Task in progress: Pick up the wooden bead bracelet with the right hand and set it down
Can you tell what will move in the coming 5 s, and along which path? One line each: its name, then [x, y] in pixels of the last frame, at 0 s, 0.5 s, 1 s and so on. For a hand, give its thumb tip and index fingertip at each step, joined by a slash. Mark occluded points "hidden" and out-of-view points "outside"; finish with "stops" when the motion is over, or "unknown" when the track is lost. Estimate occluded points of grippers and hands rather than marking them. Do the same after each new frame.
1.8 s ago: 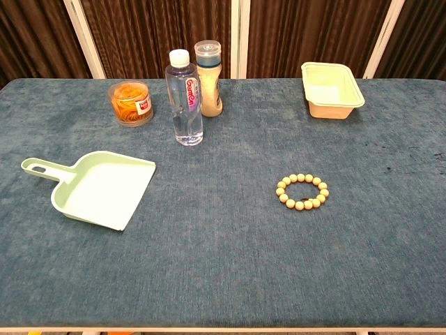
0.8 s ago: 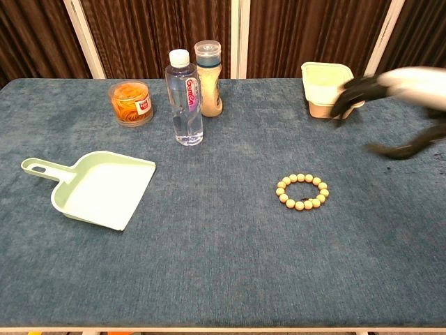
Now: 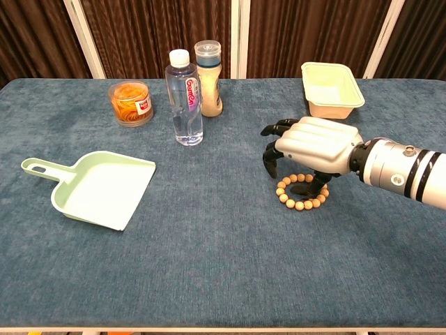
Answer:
wooden bead bracelet: [302, 192] [303, 192] [313, 162] [347, 120] [367, 104] [385, 110] [411, 125] [409, 109] [386, 86] [371, 87] [374, 91]
right robot hand: [292, 189]/[274, 177] [289, 190]/[279, 183] [312, 152]/[305, 145] [352, 103]/[348, 95] [368, 89]/[366, 77] [379, 98]/[372, 95] [418, 103]/[397, 113] [439, 67]/[402, 91] [427, 30]/[381, 65] [399, 40]/[366, 67] [388, 53]/[371, 73]

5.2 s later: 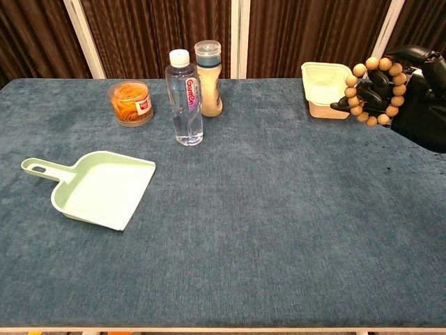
wooden bead bracelet: [376, 91] [374, 84] [375, 75] [377, 71] [385, 73] [390, 73] [382, 76] [373, 79] [375, 80] [383, 80] [392, 73]
right robot hand: [385, 55]/[373, 74] [387, 49]/[372, 65] [400, 47]/[374, 54] [422, 15]/[374, 50] [406, 32]/[392, 55] [405, 40]/[397, 53] [400, 45]/[383, 57] [411, 29]/[376, 60] [405, 39]/[378, 62] [406, 45]/[388, 63] [417, 39]/[400, 56]

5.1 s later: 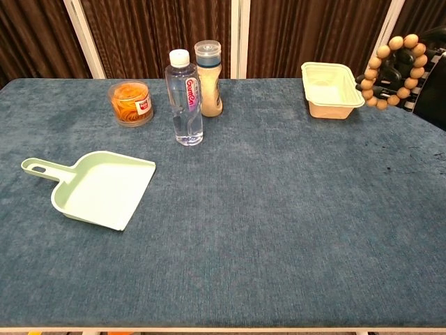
wooden bead bracelet: [394, 71] [394, 67] [392, 61] [392, 61] [399, 61] [399, 63] [396, 63] [396, 61] [401, 61] [404, 61] [408, 61]
right robot hand: [420, 38]/[402, 54] [426, 42]/[408, 49] [424, 44]/[398, 40] [423, 45]/[394, 41] [421, 42]/[407, 43] [425, 32]/[407, 45] [427, 28]/[405, 45] [424, 42]/[405, 44] [428, 41]/[406, 46] [433, 25]/[408, 47] [433, 32]/[413, 47]

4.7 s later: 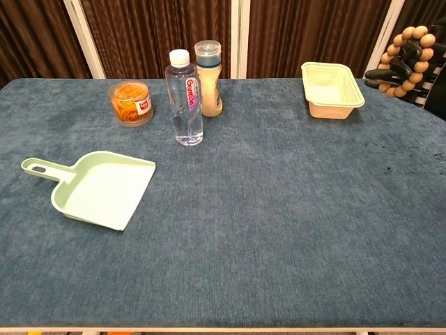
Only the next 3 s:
wooden bead bracelet: [406, 61] [409, 61] [406, 59] [404, 58] [391, 68] [328, 120] [261, 173]
right robot hand: [432, 29]/[410, 47] [433, 33]/[415, 47] [427, 36]/[416, 48] [429, 39]/[412, 44] [414, 48]/[389, 56] [370, 87]/[345, 91] [341, 126]/[323, 110]

